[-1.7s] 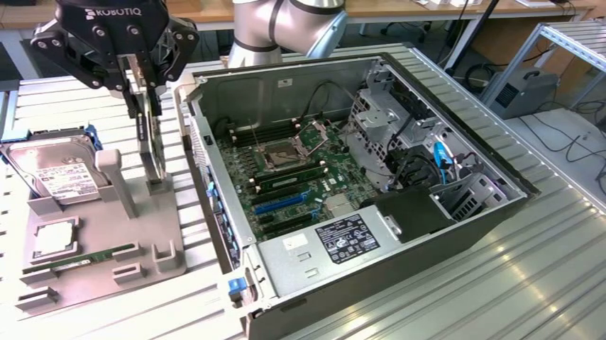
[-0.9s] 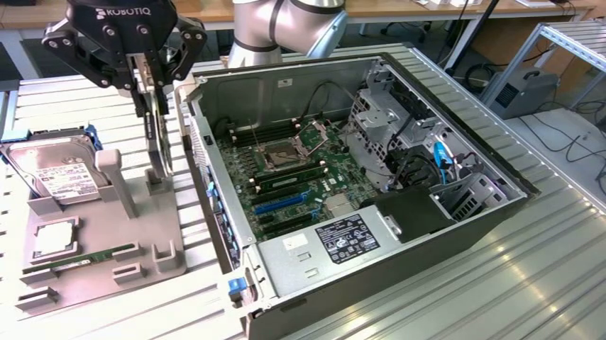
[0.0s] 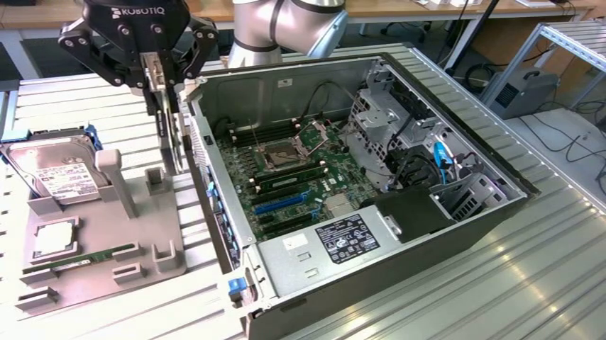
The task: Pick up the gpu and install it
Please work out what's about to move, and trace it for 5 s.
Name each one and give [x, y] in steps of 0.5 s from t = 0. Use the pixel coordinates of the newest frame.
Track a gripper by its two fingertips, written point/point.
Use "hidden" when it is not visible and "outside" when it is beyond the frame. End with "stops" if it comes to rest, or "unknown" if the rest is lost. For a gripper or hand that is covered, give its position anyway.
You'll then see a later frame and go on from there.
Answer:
graphics card: [167, 126] [172, 124] [177, 123] [182, 122] [185, 121] [188, 121] [191, 120] [194, 119] [198, 119] [201, 118] [204, 117]
black Robotiq gripper: [155, 114]/[174, 112] [160, 114]/[179, 112] [165, 113]/[184, 111] [170, 113]/[188, 111] [174, 112]/[192, 110] [178, 112]/[196, 110] [181, 111]/[199, 109] [184, 111]/[202, 109] [187, 110]/[205, 108] [190, 110]/[208, 108] [194, 109]/[212, 107]

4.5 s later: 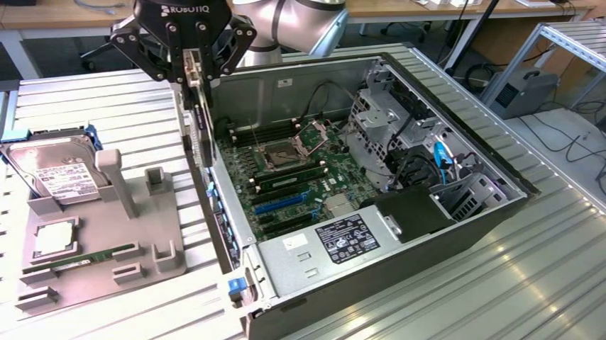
graphics card: [201, 118] [204, 117] [208, 117] [211, 116] [215, 115] [218, 115] [222, 115] [226, 115] [230, 115] [235, 116] [240, 116]
black Robotiq gripper: [190, 110]/[208, 108] [194, 109]/[212, 107] [197, 108]/[215, 106] [201, 108]/[218, 106] [204, 108]/[221, 106] [208, 107]/[225, 105] [212, 107]/[229, 105] [215, 107]/[232, 105] [220, 107]/[236, 105] [225, 107]/[241, 105] [230, 107]/[245, 105]

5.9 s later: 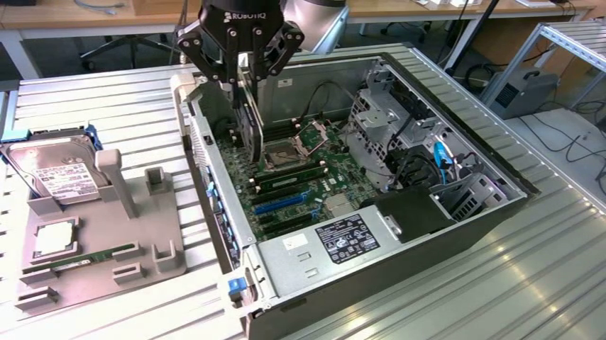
graphics card: [248, 116] [252, 117] [256, 117] [260, 118] [263, 118] [267, 119] [271, 119] [275, 119] [279, 119] [283, 119] [287, 119]
black Robotiq gripper: [239, 108]/[254, 106] [242, 108]/[257, 106] [246, 109]/[261, 107] [249, 109]/[265, 107] [253, 110]/[268, 108] [257, 110]/[272, 108] [261, 110]/[276, 109] [266, 111]/[280, 109] [270, 111]/[284, 110] [273, 111]/[287, 110] [277, 111]/[291, 110]

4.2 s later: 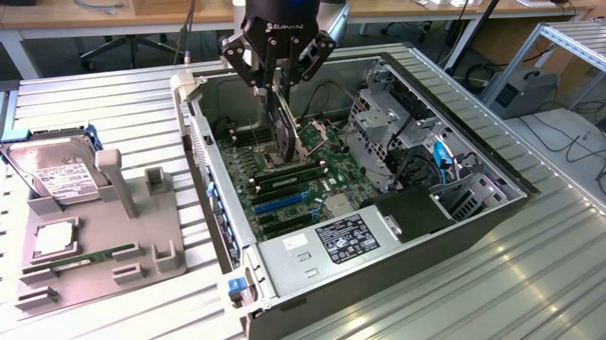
graphics card: [280, 119] [284, 119] [288, 119] [291, 119] [295, 119] [298, 119] [302, 120] [307, 120] [311, 120] [315, 120] [319, 120]
black Robotiq gripper: [271, 111]/[285, 110] [275, 111]/[289, 110] [278, 111]/[292, 110] [281, 111]/[295, 110] [285, 112]/[300, 110] [289, 112]/[303, 110] [294, 113]/[307, 111] [298, 113]/[311, 112] [302, 114]/[315, 112] [306, 114]/[319, 112] [310, 114]/[323, 112]

